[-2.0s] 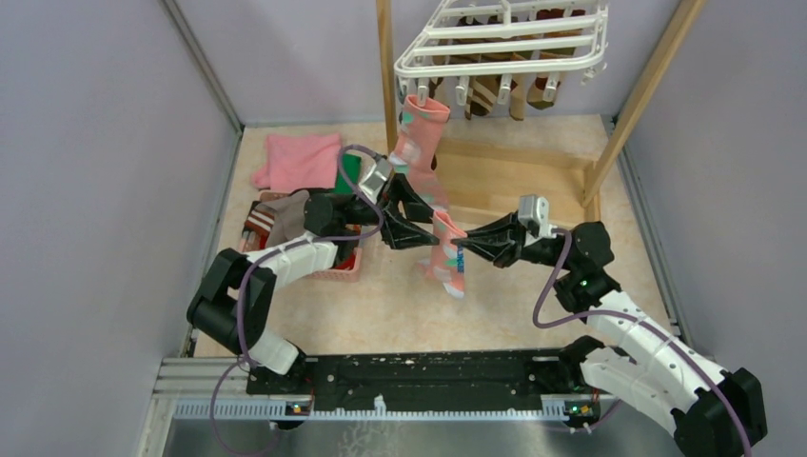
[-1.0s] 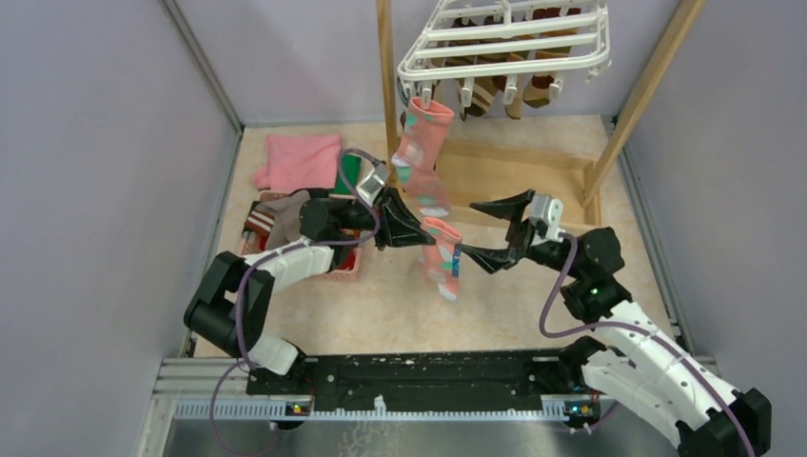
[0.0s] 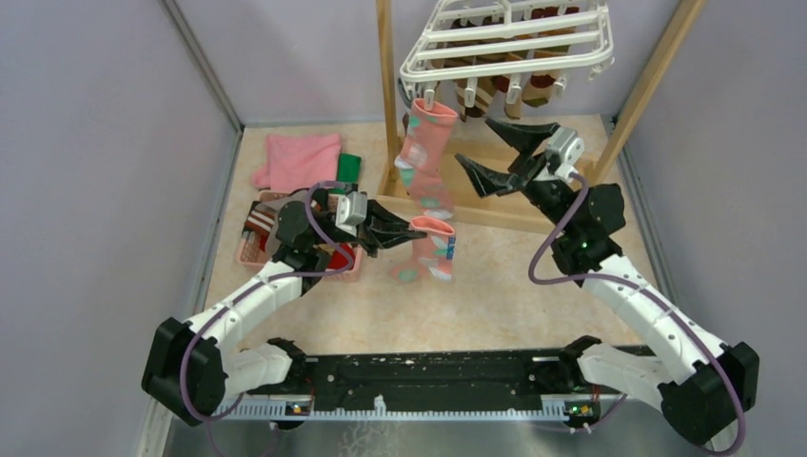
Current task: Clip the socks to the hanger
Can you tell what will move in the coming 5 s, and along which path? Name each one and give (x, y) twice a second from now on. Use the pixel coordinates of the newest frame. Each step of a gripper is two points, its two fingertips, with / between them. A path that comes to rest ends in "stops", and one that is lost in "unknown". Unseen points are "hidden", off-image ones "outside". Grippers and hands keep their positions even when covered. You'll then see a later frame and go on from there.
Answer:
pink patterned sock: (426, 157) (429, 158) (430, 159) (434, 161) (438, 163) (442, 165) (431, 161) (421, 156) (421, 154) (434, 161) (461, 173)
robot's right gripper: (458, 152)/(486, 120) (455, 114)/(482, 88) (454, 101)/(481, 75) (453, 98)/(477, 71) (457, 100)/(480, 74) (464, 103)/(484, 80) (470, 97)/(481, 85) (471, 97)/(481, 85) (463, 104)/(483, 80) (458, 104)/(479, 78) (458, 100)/(482, 73)

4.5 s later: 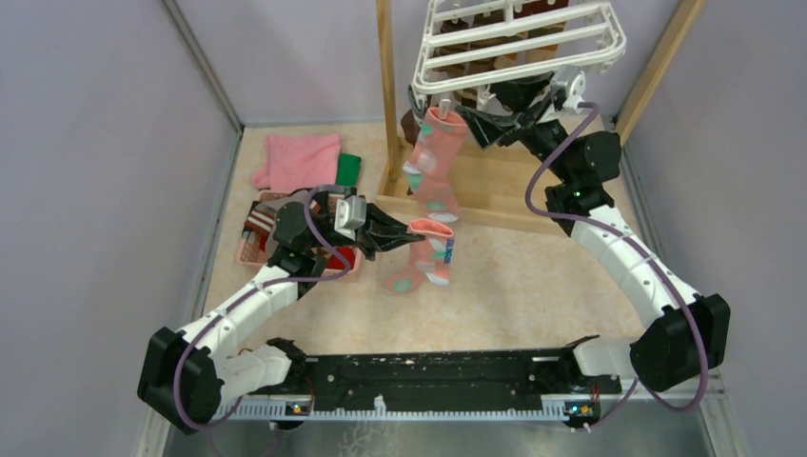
pink patterned sock: (424, 256) (424, 256) (429, 253) (434, 249) (452, 240) (470, 231) (471, 228) stops
pink patterned sock: (435, 162) (463, 174) (475, 174) (488, 173) stops
robot's left gripper: (424, 235)/(424, 235) (424, 234)/(424, 234) (435, 223)/(435, 223) (436, 224)/(436, 224) (463, 229)/(463, 229) (475, 207)/(475, 207) (475, 200)/(475, 200) stops
robot's right gripper: (458, 104)/(479, 78) (458, 101)/(482, 73) (479, 115)/(507, 86) (494, 128)/(523, 96) (510, 126)/(541, 93) (517, 128)/(543, 92) (518, 121)/(542, 83) (516, 110)/(538, 73) (513, 105)/(532, 70) stops

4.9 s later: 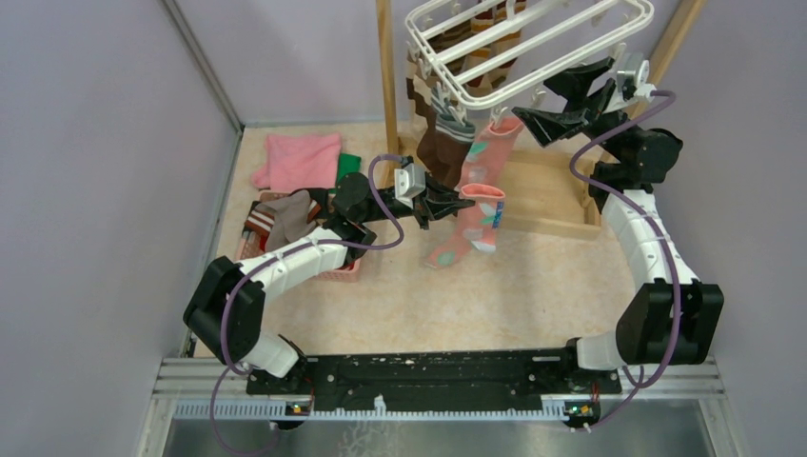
pink patterned sock: (470, 225) (470, 226) (470, 226) (470, 225) (470, 225) (469, 223) (468, 214) (473, 198) (480, 183) (487, 168) (487, 164)
pink patterned sock: (487, 172) (482, 170) (485, 170) (483, 170) (477, 169) (460, 167) (456, 165) (452, 164) (448, 164) stops
robot's left gripper: (474, 200)/(474, 200) (474, 200)/(474, 200) (474, 200)/(474, 200) (474, 200)/(474, 200) (474, 200)/(474, 200) (474, 198)/(474, 198) (470, 186)/(470, 186) (479, 152)/(479, 152) (485, 142)/(485, 142) (487, 132)/(487, 132) (487, 130)/(487, 130)
robot's right gripper: (513, 106)/(530, 72) (514, 105)/(530, 73) (515, 103)/(529, 75) (518, 98)/(527, 80) (522, 90)/(523, 86) (515, 92)/(517, 89) (510, 85)/(511, 83) stops

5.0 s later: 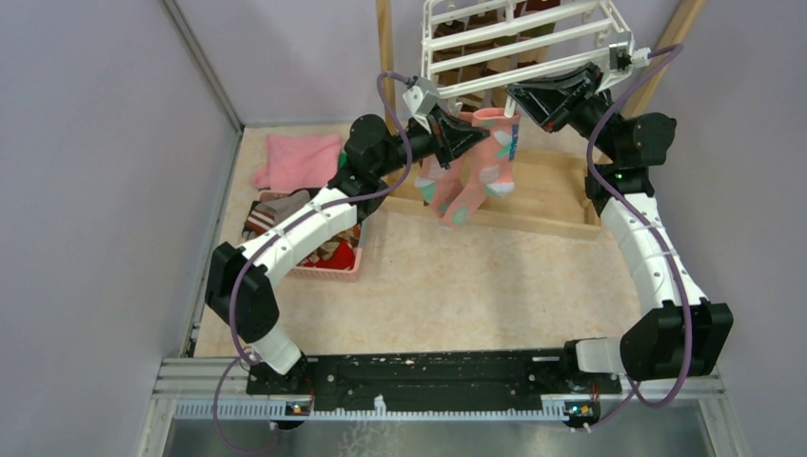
pink patterned sock: (487, 164) (489, 162) (489, 160) (489, 163) (502, 170) (514, 166) (507, 163) (503, 162) (499, 162) stops
pink patterned sock: (443, 163) (445, 163) (444, 163) (450, 164) (461, 168) (472, 170) (464, 170) (461, 170) (458, 170) stops
robot's left gripper: (487, 130)/(487, 130) (490, 123)/(490, 123) (492, 124)/(492, 124) (492, 124)/(492, 124) (487, 119)/(495, 131) (452, 151)/(463, 179) (423, 202)/(439, 236) (399, 218)/(421, 246) (379, 211)/(407, 233) (346, 208)/(376, 217) (311, 192)/(341, 193)
robot's right gripper: (507, 85)/(509, 83) (507, 85)/(508, 83) (506, 86)/(509, 82) (503, 93)/(513, 75) (502, 112)/(521, 88) (514, 139)/(542, 115) (512, 174)/(543, 152) (507, 190)/(535, 171) (508, 191)/(529, 177) (506, 193)/(524, 180) (500, 196)/(517, 183)

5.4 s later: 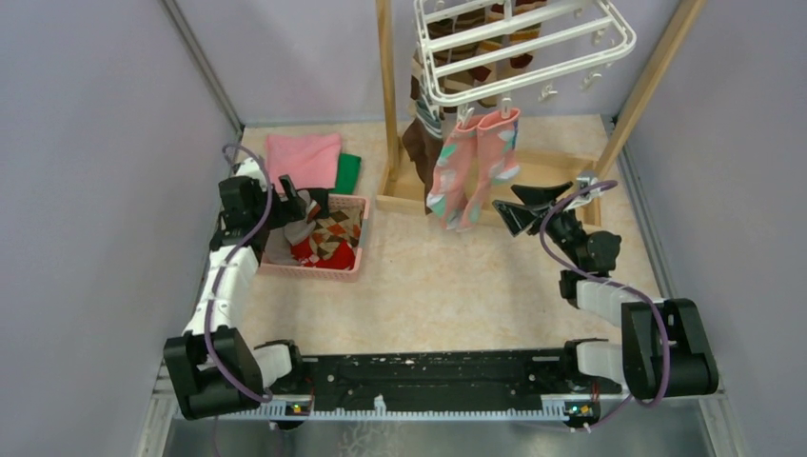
grey sock with striped cuff: (285, 230) (287, 226) (285, 225) (279, 219) (291, 229) (291, 231) (291, 231) (291, 231) (291, 231) (291, 227) (303, 215)
robot's left gripper: (273, 213)/(303, 204) (264, 219)/(278, 201) (275, 211)/(275, 211) (268, 199)/(268, 199) (288, 217)/(296, 210) (272, 212)/(290, 206) (284, 229)/(301, 223) (288, 237)/(305, 229) (296, 236)/(313, 229) (305, 221)/(305, 221) (310, 198)/(310, 198)

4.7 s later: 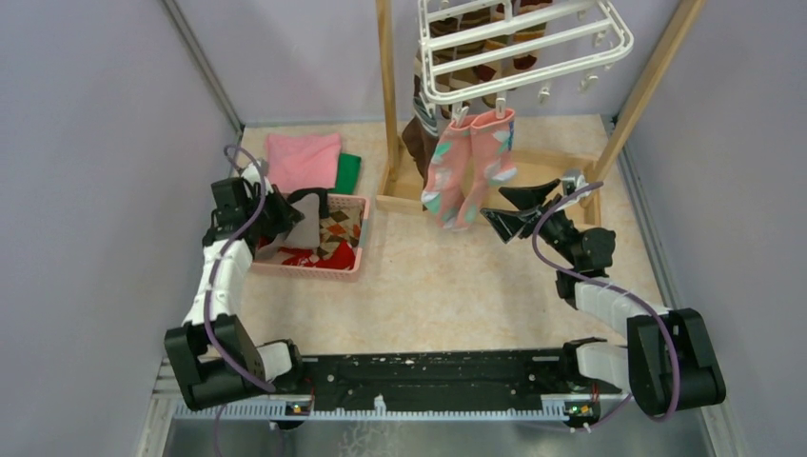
grey sock with striped cuff: (291, 226) (309, 210) (348, 218) (398, 239) (422, 251) (422, 257) (420, 258) (421, 265) (422, 271) (434, 269) (446, 267)
robot's left gripper: (302, 216)/(302, 216) (319, 187)/(319, 187) (364, 191)/(364, 191) (408, 234)/(408, 234) (418, 246)/(418, 246) (417, 253)/(417, 253) (412, 252)/(412, 252) (414, 259)/(414, 259) (419, 267)/(419, 267) (417, 276)/(418, 280) (405, 267)/(408, 280)
robot's right gripper: (482, 207)/(499, 188) (481, 209)/(498, 189) (469, 227)/(482, 199) (455, 257)/(463, 230) (439, 251)/(436, 259) (437, 246)/(430, 254) (437, 250)/(431, 260) (436, 251)/(431, 260) (430, 246)/(428, 250) (432, 247)/(432, 247) (450, 254)/(450, 252)

